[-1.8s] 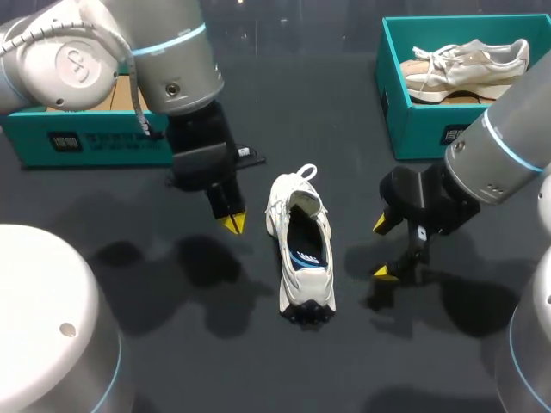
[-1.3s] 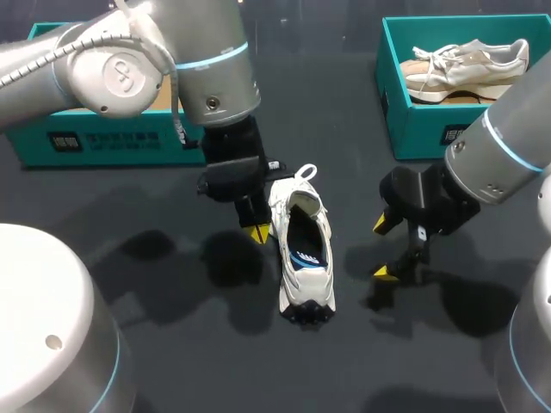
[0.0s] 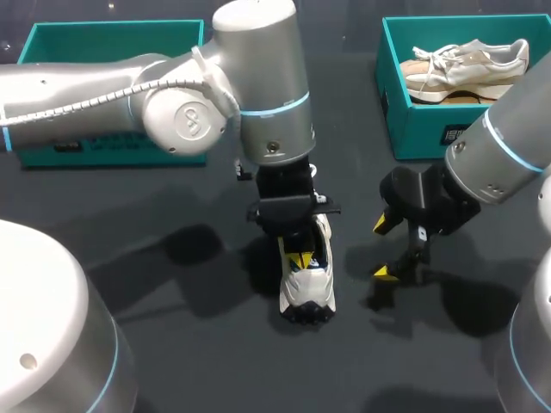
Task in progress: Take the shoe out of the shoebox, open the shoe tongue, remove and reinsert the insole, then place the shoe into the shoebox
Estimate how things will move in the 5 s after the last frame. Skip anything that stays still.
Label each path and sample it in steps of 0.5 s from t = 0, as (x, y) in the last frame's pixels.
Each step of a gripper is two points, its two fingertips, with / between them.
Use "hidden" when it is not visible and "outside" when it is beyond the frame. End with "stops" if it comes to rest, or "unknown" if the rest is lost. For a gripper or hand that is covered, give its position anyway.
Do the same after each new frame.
robot's left gripper: (303, 265)/(303, 265) (304, 274)/(304, 274) (305, 278)/(305, 278) (307, 290)/(307, 290) (309, 269)/(309, 269) (313, 293)/(313, 293) (316, 273)/(316, 273) (304, 293)/(304, 293) (318, 277)/(318, 277) (316, 290)/(316, 290) (311, 270)/(311, 270)

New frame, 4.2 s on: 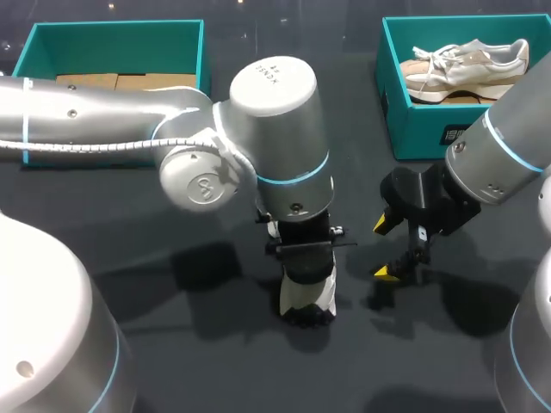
robot's left gripper: (320, 283)/(320, 283) (314, 280)/(314, 280) (303, 270)/(303, 270) (315, 265)/(300, 266) (327, 250)/(292, 256) (333, 248)/(286, 253) (333, 229)/(286, 235) (325, 204)/(286, 212) (306, 183)/(291, 186) (307, 225)/(294, 226) (318, 227)/(305, 229)

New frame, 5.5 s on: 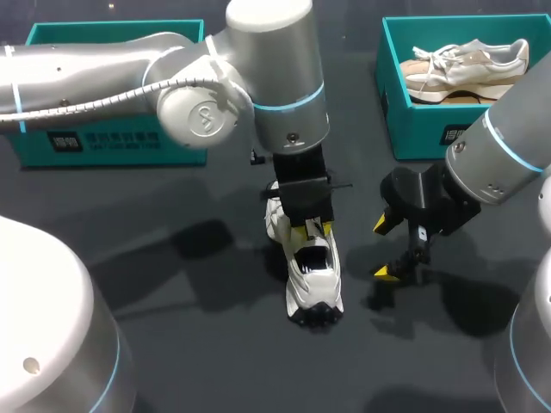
white and black sneaker: (306, 249) (306, 249) (306, 249) (306, 249) (306, 249) (306, 249) (306, 249) (306, 249) (316, 247) (341, 243) (346, 245)
robot's left gripper: (322, 233)/(307, 235) (324, 208)/(277, 224) (316, 209)/(267, 232) (303, 205)/(269, 239) (303, 221)/(289, 262) (314, 248)/(307, 288) (314, 269)/(315, 312) (320, 279)/(324, 324) (328, 294)/(332, 315) (323, 294)/(327, 312) (322, 281)/(324, 312)

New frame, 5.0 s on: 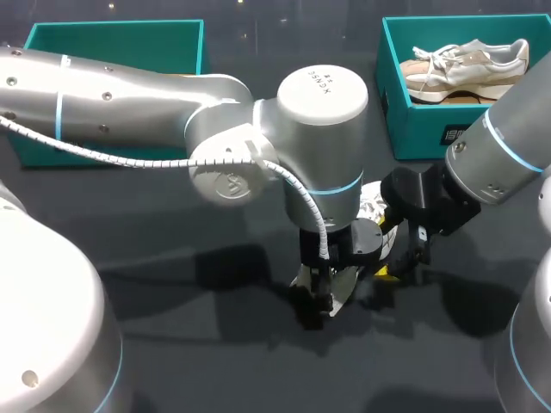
white and black sneaker: (346, 245) (346, 244) (346, 244) (352, 238) (350, 227) (321, 212) (289, 189) (262, 161) (236, 120) (210, 88) (175, 54)
robot's left gripper: (322, 281)/(324, 312) (327, 279)/(313, 311) (326, 279)/(306, 307) (319, 287)/(310, 298) (308, 293)/(305, 298) (284, 275)/(281, 280) (255, 255)/(253, 260) (236, 223)/(234, 227) (225, 186)/(223, 190) (219, 176)/(218, 181) (159, 104)/(158, 108)

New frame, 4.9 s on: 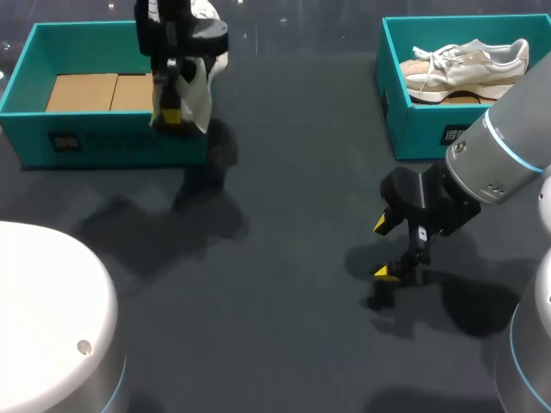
white and black sneaker: (189, 62) (116, 22) (71, 9) (80, 10) (86, 12) (89, 22) (91, 33) (98, 46) (108, 66) (112, 76) (117, 94)
robot's left gripper: (172, 117)/(172, 121) (100, 65)/(99, 68) (44, 41)/(42, 43) (39, 33)/(35, 35) (36, 36)/(31, 38) (22, 35)/(16, 36) (19, 41)/(13, 41) (21, 53)/(14, 53) (37, 68)/(31, 68) (42, 80)/(37, 79) (49, 98)/(43, 96)

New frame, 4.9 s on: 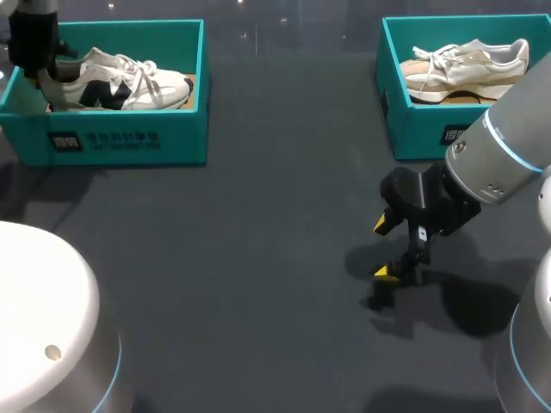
white and black sneaker: (115, 89) (123, 112) stops
robot's left gripper: (44, 87)/(38, 86) (55, 111)/(49, 110) (46, 111)/(40, 110) (51, 119)/(45, 118) (52, 120)/(46, 119) (58, 121)/(42, 118) (68, 108)/(29, 104) (57, 86)/(13, 83) (45, 58)/outside (36, 50)/outside (35, 50)/outside
robot's right gripper: (379, 279)/(378, 238) (379, 279)/(378, 238) (379, 279)/(378, 238) (379, 279)/(378, 238) (379, 279)/(378, 238) (379, 279)/(378, 238) (379, 279)/(378, 238) (379, 279)/(378, 238) (379, 279)/(378, 238) (379, 279)/(378, 238) (393, 230)/(402, 196)

